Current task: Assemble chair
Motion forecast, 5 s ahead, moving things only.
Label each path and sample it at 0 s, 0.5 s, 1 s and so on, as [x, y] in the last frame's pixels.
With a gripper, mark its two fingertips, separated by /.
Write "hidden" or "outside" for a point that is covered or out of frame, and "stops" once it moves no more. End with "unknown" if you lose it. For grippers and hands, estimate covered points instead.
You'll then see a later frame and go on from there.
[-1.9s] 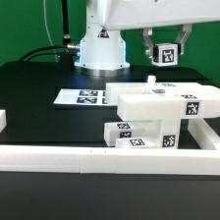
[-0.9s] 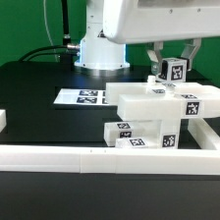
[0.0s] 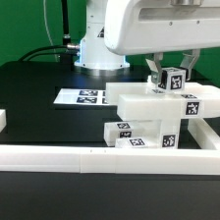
white cube nut with tags: [172, 80] [171, 83] [170, 84] [170, 84] [169, 84] [168, 84] [170, 85] [173, 85] stops
gripper: [163, 83]/[179, 81] [162, 86]/[178, 84] [162, 86]/[177, 84] [162, 86]/[178, 84] [160, 85]/[179, 85] [160, 85]/[179, 86] [164, 85]/[178, 87] [161, 85]/[184, 89] [154, 85]/[192, 89] [148, 87]/[194, 88] [153, 89]/[197, 88]

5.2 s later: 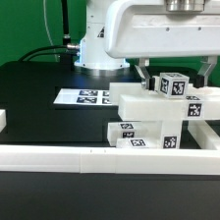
white cube nut with tags: [173, 85] [173, 85] [172, 86] [172, 86] [172, 86] [173, 86] [177, 86] [179, 87] stops
white chair assembly: [166, 115] [166, 115] [165, 115] [165, 115] [166, 115] [167, 115] [170, 115] stops
gripper: [154, 90]/[196, 88] [158, 91]/[184, 89] [163, 91]/[180, 90] [163, 90]/[181, 91] [163, 90]/[180, 91] [168, 89]/[181, 92] [174, 89]/[181, 93] [177, 89]/[181, 93] [172, 89]/[195, 95] [165, 90]/[202, 94] [160, 88]/[205, 91]

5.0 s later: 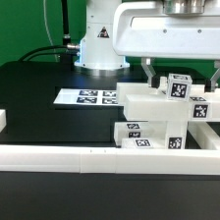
gripper: [160, 88]/[205, 91] [156, 92]/[201, 91] [168, 92]/[187, 92] [169, 92]/[188, 93] [172, 92]/[188, 93] [175, 91]/[187, 93] [179, 91]/[185, 94] [178, 90]/[190, 97] [171, 91]/[197, 96] [161, 89]/[204, 93] [157, 91]/[203, 91]

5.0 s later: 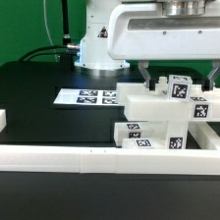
gripper: [157, 91]/[203, 91] [165, 91]/[192, 91] [169, 91]/[188, 91] [172, 91]/[189, 93] [177, 91]/[191, 94] [169, 88]/[202, 94] [163, 90]/[206, 93] [158, 92]/[203, 91] [161, 95]/[200, 92] [171, 95]/[187, 93] [171, 94]/[189, 94]

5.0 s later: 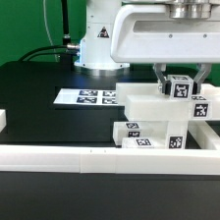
white cube nut with tags: [180, 88] [183, 88] [185, 88] [186, 89] [186, 89] [186, 89] [185, 89] stops
white chair assembly: [172, 115] [174, 115] [176, 116] [177, 116] [178, 116] [177, 116] [177, 116] [175, 116] [175, 115] [178, 116] [180, 116]
gripper: [171, 94]/[189, 94] [174, 94]/[193, 95] [176, 93]/[192, 96] [171, 92]/[200, 98] [169, 90]/[214, 96] [167, 93]/[213, 95] [164, 100]/[202, 97] [173, 100]/[194, 98] [174, 99]/[192, 99] [172, 98]/[192, 100] [173, 98]/[193, 101]

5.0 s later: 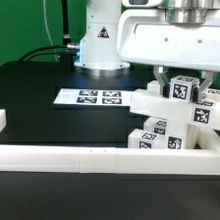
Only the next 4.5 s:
gripper: [173, 98]/[193, 101] [169, 87]/[215, 91] [167, 80]/[213, 82] [173, 71]/[218, 72] [178, 63]/outside [174, 74]/[211, 74] [176, 78]/[213, 77] [173, 84]/[207, 83] [160, 85]/[192, 85] [149, 87]/[182, 86]

